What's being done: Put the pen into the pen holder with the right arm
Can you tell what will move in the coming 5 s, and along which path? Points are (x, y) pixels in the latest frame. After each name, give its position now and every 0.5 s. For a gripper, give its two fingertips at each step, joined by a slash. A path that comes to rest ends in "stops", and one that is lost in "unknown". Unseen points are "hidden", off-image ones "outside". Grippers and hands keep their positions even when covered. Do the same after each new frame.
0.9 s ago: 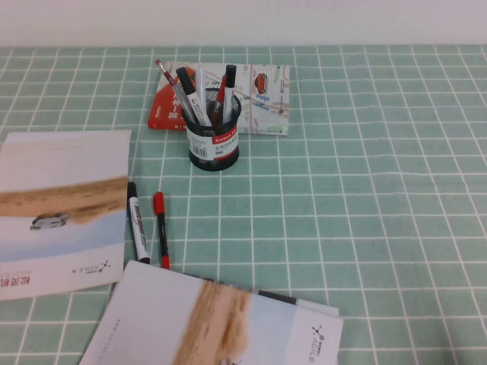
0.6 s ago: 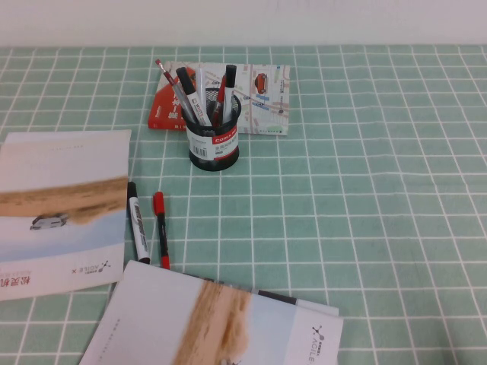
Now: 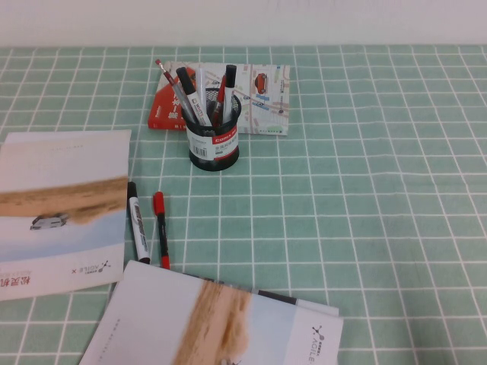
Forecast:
red and black pen: (162, 230) (162, 230) (162, 230) (162, 230) (162, 230) (164, 231) (170, 233) (186, 213) (212, 180) (214, 85) (208, 62)
robot's right gripper: outside outside outside (317, 233)/(317, 233) (193, 222)/(203, 219) (156, 226)/(173, 221) (166, 224)/(170, 222) (163, 182)/(168, 180) (209, 172)/(214, 170) (209, 76)/(214, 74) (203, 56)/(208, 54)

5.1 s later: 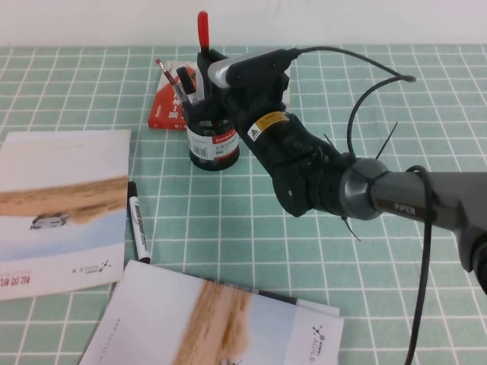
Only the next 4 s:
red and black pen: (207, 65) (208, 90) (207, 111) stops
robot's right gripper: (203, 59)/(208, 58) (199, 78)/(218, 72) (226, 92)/(227, 91) (345, 172)/(346, 172) (417, 297)/(417, 296) outside outside outside outside

